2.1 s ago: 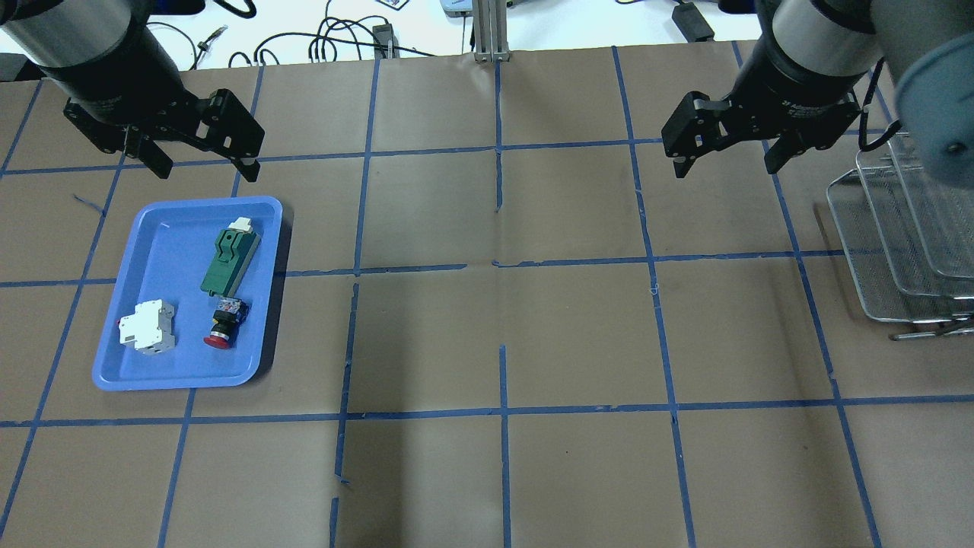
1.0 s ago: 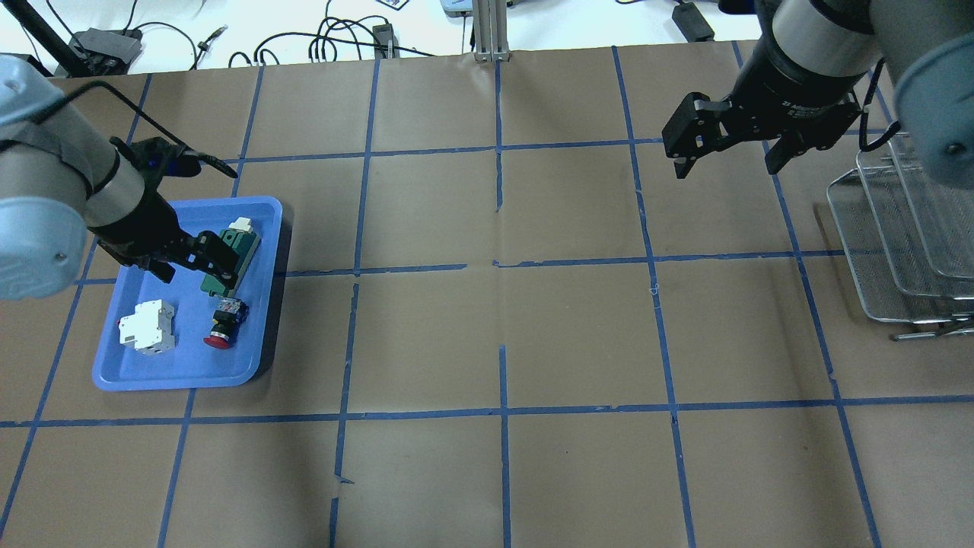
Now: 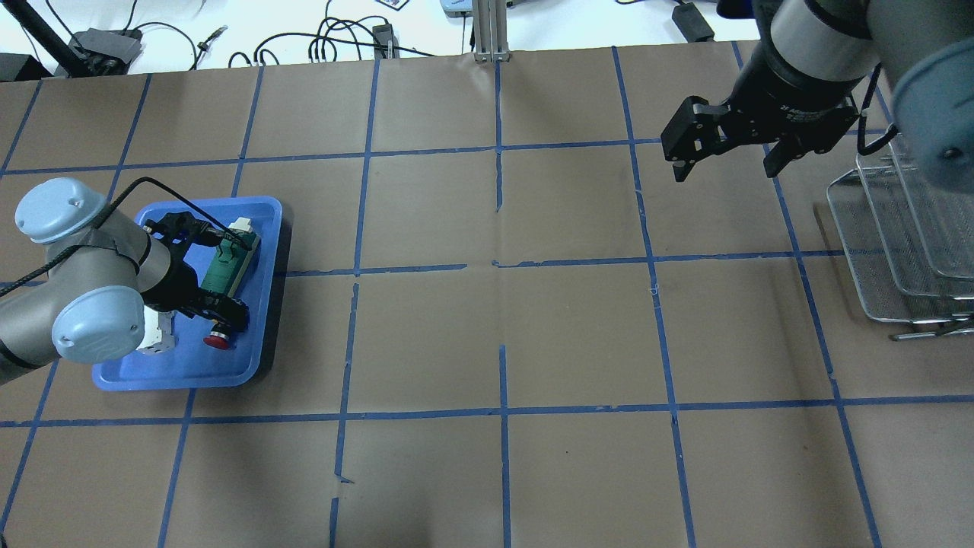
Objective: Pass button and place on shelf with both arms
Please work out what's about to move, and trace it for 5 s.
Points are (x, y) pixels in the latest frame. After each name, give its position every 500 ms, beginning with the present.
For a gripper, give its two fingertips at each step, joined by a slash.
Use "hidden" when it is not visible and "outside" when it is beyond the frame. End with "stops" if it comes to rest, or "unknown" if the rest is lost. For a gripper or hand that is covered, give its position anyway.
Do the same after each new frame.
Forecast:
red-capped push button: (225, 323) (226, 323) (230, 323) (225, 317) (224, 294) (224, 263) (319, 240) (421, 240) (468, 247) (480, 251) (481, 234)
robot's left gripper: (195, 315)/(240, 327) (202, 323)/(243, 335) (213, 330)/(239, 337) (215, 328)/(231, 332) (209, 317)/(225, 321) (207, 276)/(224, 281) (312, 240)/(326, 249) (417, 245)/(426, 263) (457, 257)/(463, 279) (472, 259)/(477, 283) (463, 230)/(465, 255)
robot's right gripper: (682, 174)/(766, 171) (682, 174)/(766, 171) (682, 174)/(765, 171) (682, 174)/(766, 171) (682, 174)/(766, 171) (682, 174)/(766, 171) (692, 168)/(776, 164) (784, 118)/(878, 118) (879, 113)/outside (854, 159)/(919, 180) (771, 181)/(801, 223)

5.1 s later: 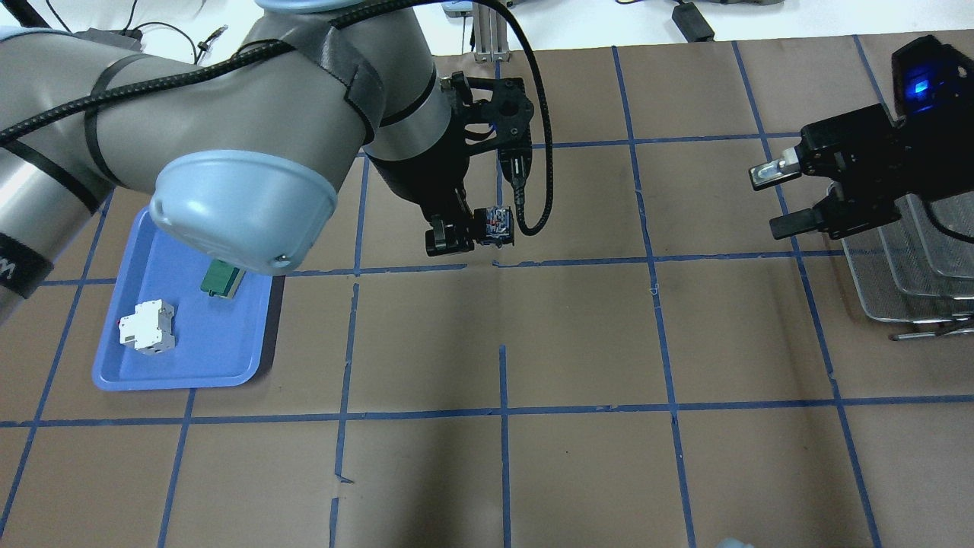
robot's right gripper: (751, 182)/(773, 228) (689, 189)/(694, 233) (652, 184)/(653, 226) (628, 199)/(629, 242) (590, 185)/(592, 230) (557, 175)/(561, 220) (534, 183)/(539, 228) (518, 187)/(525, 229) (508, 186)/(514, 224) (498, 199)/(502, 219) (498, 200)/(502, 218)

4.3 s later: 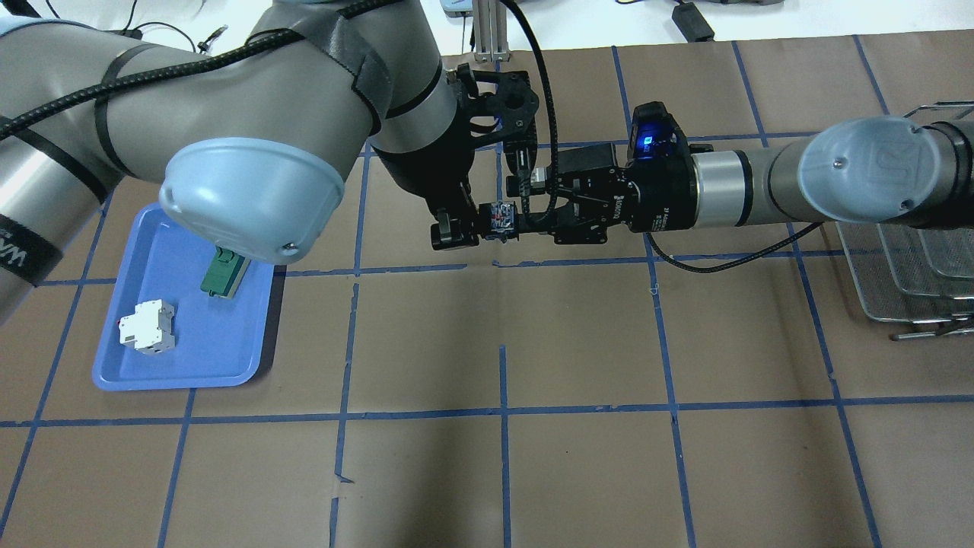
red-capped push button: (485, 221) (486, 218) (487, 215) (511, 223) (569, 237) (707, 209) (844, 180) (954, 186) (972, 187) (965, 181) (960, 179)
robot's left gripper: (468, 220)/(470, 244) (467, 219)/(469, 246) (460, 205)/(464, 259) (401, 190)/(410, 257) (271, 190)/(290, 249) (147, 217)/(186, 264) (136, 231)/(212, 249) (207, 235)/(294, 241) (200, 208)/(286, 209) (176, 206)/(260, 204) (182, 216)/(263, 214)
robot's right gripper: (502, 192)/(507, 221) (498, 201)/(501, 219) (500, 195)/(503, 213) (509, 208)/(515, 224) (568, 210)/(583, 221) (664, 196)/(686, 201) (840, 156)/(869, 156) outside outside outside (964, 153)/outside

